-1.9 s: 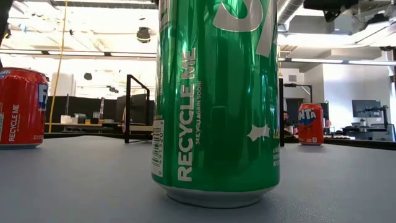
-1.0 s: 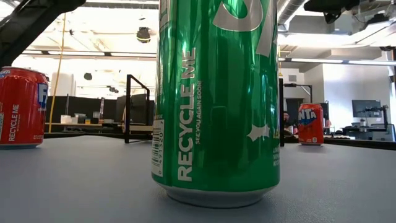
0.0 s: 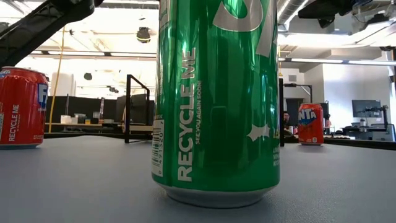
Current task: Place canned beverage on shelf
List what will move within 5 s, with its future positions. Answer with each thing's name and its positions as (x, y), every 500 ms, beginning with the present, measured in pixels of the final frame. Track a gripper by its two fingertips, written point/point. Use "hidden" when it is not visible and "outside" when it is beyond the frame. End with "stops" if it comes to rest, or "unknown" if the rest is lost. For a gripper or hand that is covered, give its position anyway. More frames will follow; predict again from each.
robot's left gripper: (193, 86)/(197, 84) (188, 86)/(192, 84) (185, 86)/(188, 84) (187, 87)/(192, 84) (196, 75)/(202, 73) (185, 44)/(193, 43) (156, 9)/(164, 9) outside/(129, 1) (104, 23)/(111, 24) stops
robot's right gripper: (298, 15)/(298, 15) (298, 15)/(298, 15) (298, 15)/(298, 15) (298, 15)/(298, 15) (298, 15)/(298, 15) (288, 29)/(288, 29) (252, 30)/(252, 30) (207, 40)/(207, 40) (185, 51)/(187, 55) (183, 64)/(190, 74) (180, 75)/(186, 84)

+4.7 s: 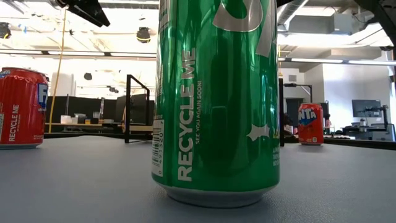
robot's right gripper: (184, 66)/(190, 76) (179, 75)/(185, 85) (176, 81)/(183, 88) (178, 84)/(184, 89) (184, 81)/(189, 86) (210, 51)/(213, 57) (240, 49)/(242, 55) (243, 63)/(245, 68) (244, 78)/(248, 81) (247, 81)/(251, 85) (246, 86)/(250, 89)

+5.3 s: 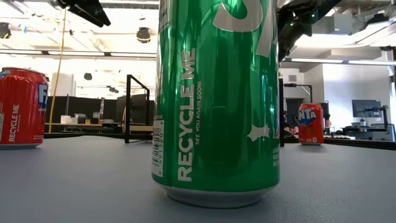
robot's right gripper: (243, 88)/(248, 91) (246, 89)/(251, 92) (249, 86)/(254, 89) (247, 85)/(252, 88) (248, 85)/(253, 89) (248, 85)/(253, 89) (244, 93)/(250, 96) (249, 90)/(254, 93) stops

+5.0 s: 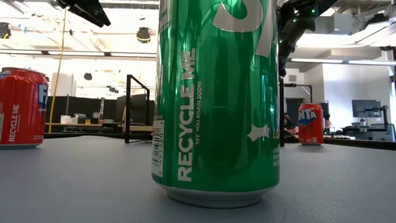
robot's left gripper: (106, 24)/(112, 23) (106, 24)/(112, 23) (106, 24)/(112, 23) (106, 24)/(112, 23) (106, 24)/(112, 23) (106, 24)/(112, 23) (106, 24)/(112, 23) (108, 24)/(113, 21) (110, 31)/(104, 19) (112, 8)/outside outside
robot's right gripper: (250, 87)/(256, 91) (247, 86)/(256, 90) (247, 66)/(255, 72) (267, 60)/(265, 65) (267, 79)/(267, 80) (261, 87)/(261, 87) (258, 91)/(258, 91) (262, 77)/(262, 77) (287, 32)/(287, 32) (310, 5)/(310, 5) (303, 8)/(303, 8)

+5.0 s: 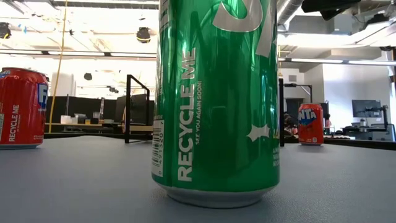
green Sprite can: (217, 93) (217, 93) (217, 93) (217, 93) (216, 93) (216, 93) (215, 92) (217, 92) (223, 92) (231, 82) (204, 57)
robot's left gripper: outside outside outside outside outside outside outside (250, 20)/outside (250, 75)/(216, 49) (257, 45)/(235, 8) outside
robot's right gripper: (303, 8)/(303, 8) (299, 9)/(299, 9) (296, 6)/(296, 6) (294, 22)/(294, 22) (289, 31)/(289, 31) (291, 31)/(291, 31) (283, 17)/(283, 17) (284, 13)/(284, 13) (281, 10)/(281, 10) (280, 13)/(280, 13) (241, 13)/(241, 13)

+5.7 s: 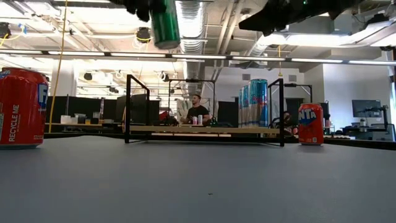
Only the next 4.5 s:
green Sprite can: (165, 22) (174, 30) (184, 39) (194, 47) (199, 66) (203, 86) (207, 105) (205, 107) stops
robot's left gripper: (170, 16)/(166, 8) (166, 25)/(165, 20) (161, 25)/(164, 21) (194, 42)/(197, 36) (215, 78)/(217, 73) (211, 96)/(214, 93) (209, 98)/(213, 95) (206, 102)/(210, 99) (206, 98)/(210, 96) (207, 94)/(210, 90)
robot's right gripper: (239, 25)/(239, 25) (249, 24)/(249, 24) (255, 11)/(255, 11) (260, 2)/(260, 2) (260, 7)/(260, 7) (260, 9)/(260, 9) (260, 4)/(260, 4) (260, 4)/(260, 4) (261, 9)/(261, 9) (261, 8)/(261, 8)

